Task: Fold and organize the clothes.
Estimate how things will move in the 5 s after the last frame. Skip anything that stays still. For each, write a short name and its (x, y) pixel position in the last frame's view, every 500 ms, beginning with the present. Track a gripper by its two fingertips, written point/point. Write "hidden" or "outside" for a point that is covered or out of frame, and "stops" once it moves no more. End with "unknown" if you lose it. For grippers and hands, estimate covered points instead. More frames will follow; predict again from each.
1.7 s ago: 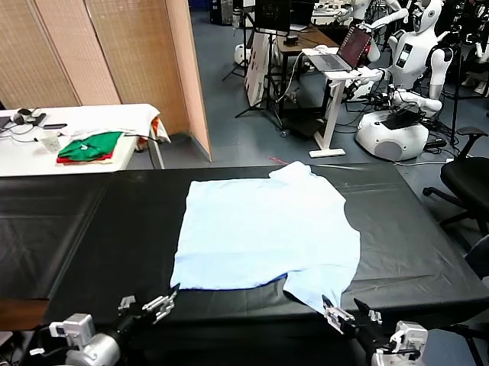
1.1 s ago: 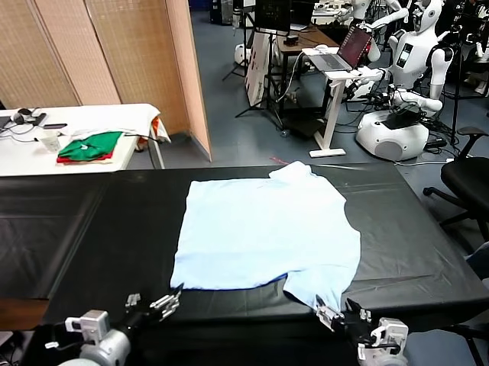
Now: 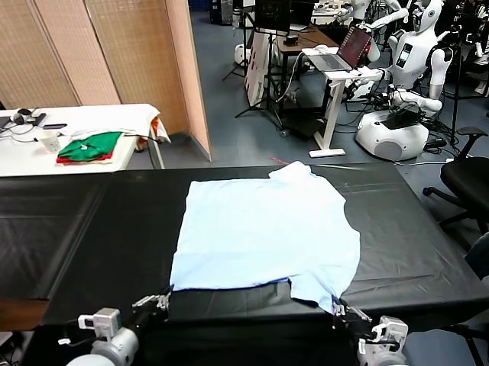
light blue T-shirt: (268, 234) (263, 242) (261, 241) (261, 233) (261, 225) (261, 225) (261, 225) (261, 225) (261, 225) (254, 230) (247, 239)
robot's left gripper: (175, 284)/(178, 284) (163, 290)/(166, 290) (158, 282)/(161, 282) (168, 239)/(171, 239) (177, 232)/(179, 232) (171, 227)/(188, 228) (158, 247)/(187, 249) (161, 262)/(190, 264) (172, 267)/(187, 268) (169, 269)/(171, 269) (155, 282)/(158, 282)
robot's right gripper: (333, 295)/(331, 294) (335, 296)/(332, 296) (335, 261)/(332, 261) (328, 231)/(325, 232) (323, 229)/(319, 230) (349, 243)/(319, 247) (367, 257)/(336, 258) (362, 257)/(333, 259) (346, 257)/(334, 258) (344, 267)/(339, 268) (345, 279)/(342, 280)

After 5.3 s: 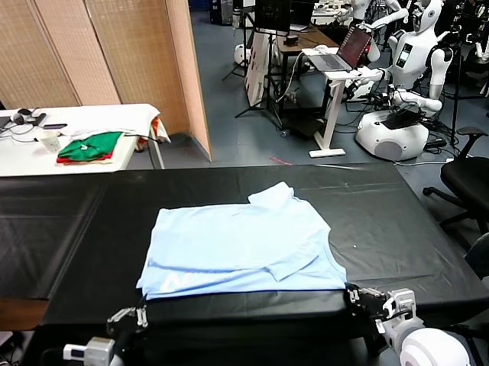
light blue T-shirt: (243, 246) (241, 249) (241, 249) (241, 249) (241, 249) (241, 249) (241, 248) (241, 249) (240, 252) (241, 260) (241, 262)
robot's left gripper: (148, 293)/(152, 294) (125, 292)/(160, 294) (138, 254)/(169, 254) (144, 219)/(170, 216) (153, 212)/(178, 210) (153, 218)/(177, 215) (165, 218)/(167, 217) (160, 211)/(162, 211) (157, 219)/(160, 219) (158, 249)/(161, 249) (154, 262)/(160, 263)
robot's right gripper: (346, 281)/(343, 281) (361, 254)/(329, 258) (333, 210)/(306, 215) (313, 192)/(289, 197) (307, 185)/(284, 189) (300, 189)/(284, 193) (292, 184)/(289, 185) (298, 178)/(296, 179) (311, 207)/(309, 208) (314, 227)/(311, 228) (318, 231)/(306, 235)

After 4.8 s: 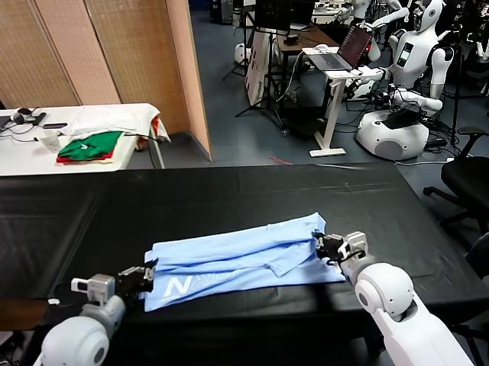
light blue T-shirt: (241, 262) (240, 263) (240, 263) (240, 263) (240, 263) (239, 259) (239, 254) stops
robot's left gripper: (159, 258)/(162, 259) (135, 260)/(164, 264) (136, 245)/(166, 242) (143, 251)/(171, 248) (152, 248)/(168, 246) (157, 242)/(159, 242) (156, 223)/(164, 223) (130, 232)/(160, 231) (136, 253)/(163, 247) (148, 255)/(161, 252) (149, 252)/(153, 252)
robot's right gripper: (312, 231)/(309, 232) (336, 227)/(308, 233) (331, 212)/(304, 214) (322, 212)/(298, 214) (319, 214)/(298, 216) (318, 213)/(316, 213) (327, 214)/(307, 214) (347, 218)/(318, 218) stops

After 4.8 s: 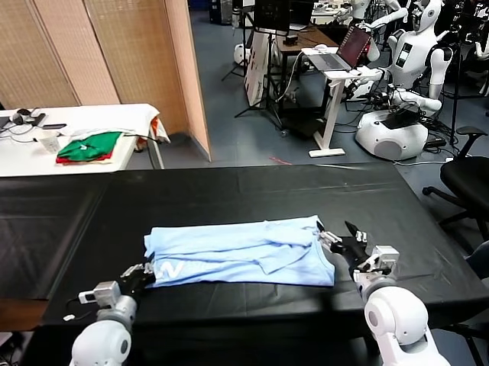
light blue T-shirt: (240, 252) (234, 252) (227, 252) (223, 252) (229, 252) (234, 252) stops
robot's left gripper: (154, 254)/(158, 254) (122, 241)/(126, 241) (136, 232)/(140, 233) (212, 231)/(216, 231) (249, 229)/(252, 229) (260, 231)/(264, 231) (263, 236)/(284, 234) (209, 220)/(238, 221) (184, 228)/(213, 229) (182, 231)/(212, 232) (175, 229)/(205, 229)
robot's right gripper: (345, 218)/(315, 217) (346, 219)/(317, 218) (351, 224)/(321, 222) (365, 239)/(334, 237) (361, 243)/(330, 241) (360, 243)/(329, 241) (352, 242)/(321, 242) (312, 245)/(283, 250) (286, 259)/(258, 270) (278, 264)/(258, 272) (285, 274)/(272, 278)

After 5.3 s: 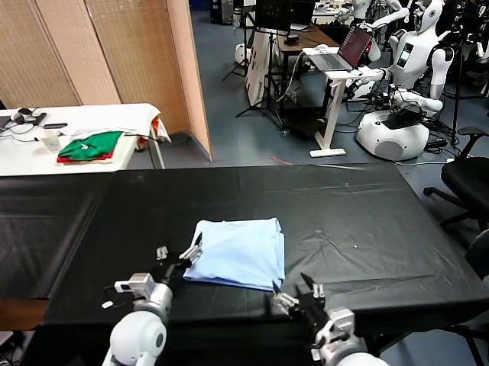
light blue T-shirt: (237, 253) (237, 253) (238, 253) (207, 251) (138, 242) (153, 252) (171, 259) (183, 263) (183, 263) (204, 261) (233, 257)
robot's left gripper: (176, 233)/(204, 232) (184, 241)/(208, 235) (195, 244)/(211, 238) (182, 237)/(185, 237) (97, 208)/(102, 209) (154, 227)/(159, 228) (212, 240)/(232, 243) (184, 228)/(217, 233) (179, 230)/(213, 234) (177, 232)/(211, 235) (173, 233)/(207, 235)
robot's right gripper: (302, 269)/(272, 276) (333, 251)/(301, 252) (335, 249)/(302, 250) (335, 249)/(302, 250) (325, 250)/(293, 252) (324, 255)/(293, 256) (303, 261)/(275, 261) (257, 258)/(232, 257) (238, 264)/(217, 263) (238, 261)/(236, 260) (287, 240)/(282, 240)

